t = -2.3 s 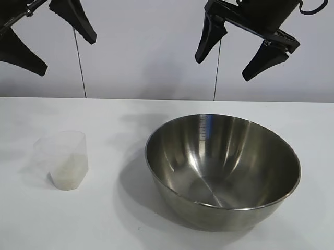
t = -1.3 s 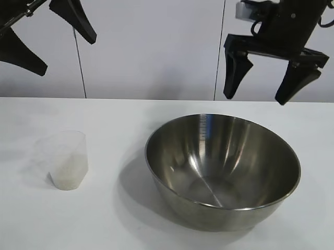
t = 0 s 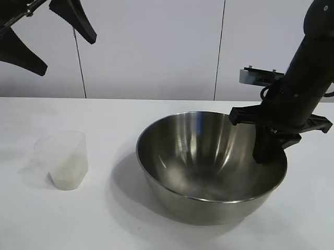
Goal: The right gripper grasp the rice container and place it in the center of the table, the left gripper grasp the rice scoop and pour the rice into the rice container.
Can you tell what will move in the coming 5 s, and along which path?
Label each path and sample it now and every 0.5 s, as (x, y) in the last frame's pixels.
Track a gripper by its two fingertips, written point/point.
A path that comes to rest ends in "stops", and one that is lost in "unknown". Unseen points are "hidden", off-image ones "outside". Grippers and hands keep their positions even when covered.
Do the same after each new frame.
stainless steel bowl: (211, 167) (195, 163) (177, 155) (169, 158) (166, 161) stops
robot's left gripper: (52, 71)/(82, 52) (52, 71)/(82, 52) (52, 70)/(82, 51) (52, 69)/(83, 50) (53, 69)/(83, 50) (50, 71)/(80, 54) (37, 5)/outside (9, 23)/(37, 35) outside/(9, 52) outside/(14, 141) outside/(24, 182)
robot's right gripper: (265, 166)/(265, 166) (251, 161)/(251, 162) (238, 153)/(238, 153) (224, 161)/(224, 161) (219, 158)/(225, 160) (212, 106)/(241, 115) (229, 97)/(261, 109) (230, 98)/(263, 109) (232, 100)/(265, 110) stops

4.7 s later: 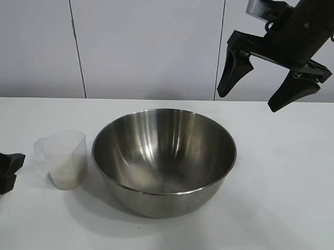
clear plastic rice scoop: (64, 159) (64, 159) (64, 159) (72, 157) (75, 154) (68, 151) (64, 150) (72, 134) (77, 94) (107, 76) (141, 101)
robot's left gripper: outside/(20, 164) (9, 169)/(35, 181) (21, 168)/(46, 180) (31, 152)/(57, 159) (35, 148)/(61, 152) (40, 149)/(56, 151) (50, 147)/(53, 148) (60, 137)/(60, 138) (57, 79)/(58, 79) (102, 50)/(102, 51) (146, 70)/(146, 70)
robot's right gripper: (233, 100)/(266, 110) (234, 101)/(267, 111) (234, 101)/(267, 111) (234, 101)/(267, 111) (234, 101)/(267, 111) (234, 101)/(267, 111) (234, 101)/(267, 111) (234, 101)/(267, 111) (236, 102)/(270, 112) (238, 103)/(271, 112) (241, 105)/(274, 112)

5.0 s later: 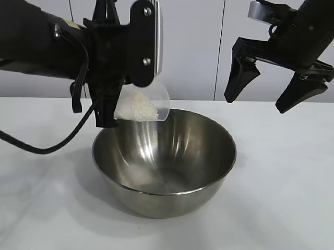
clear plastic rice scoop: (141, 101) (148, 95) (147, 97) (148, 96) (149, 95) (149, 79) (138, 46) (118, 20) (72, 41) (69, 83) (74, 130)
robot's left gripper: (146, 70)/(146, 70) (166, 69)/(166, 70) (174, 58)/(174, 59) (185, 58)/(184, 58) (171, 62)/(170, 62) (153, 37)/(153, 38) (129, 1)/(130, 1) (96, 8)/(97, 8) (57, 29)/(58, 29) (53, 78)/(53, 78) (62, 127)/(62, 128)

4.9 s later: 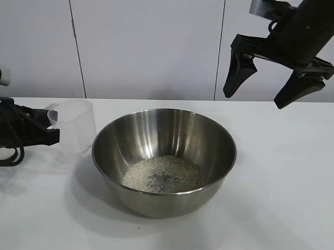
clear plastic rice scoop: (74, 126) (74, 151) (82, 157) stops
robot's left gripper: (61, 123)/(62, 123) (64, 149)/(64, 149) (52, 156)/(68, 162) (14, 138)/(43, 146) outside/(17, 123) outside/(27, 86) (8, 69)/(30, 81) (9, 17)/(29, 14) outside/(1, 20) outside (42, 58)/(69, 37)
robot's right gripper: (240, 100)/(273, 108) (239, 99)/(272, 106) (239, 99)/(272, 106) (239, 99)/(272, 106) (239, 100)/(272, 108) (239, 100)/(272, 108) (237, 97)/(270, 106) (237, 97)/(270, 106) (237, 97)/(270, 106) (235, 96)/(268, 105) (231, 95)/(264, 106)

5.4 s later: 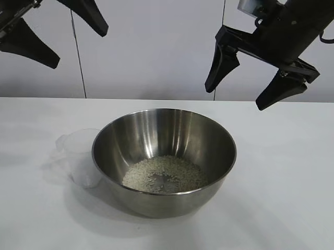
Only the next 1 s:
robot's left gripper: (63, 63)/(93, 44) (67, 64)/(97, 47) (63, 85)/(94, 70)

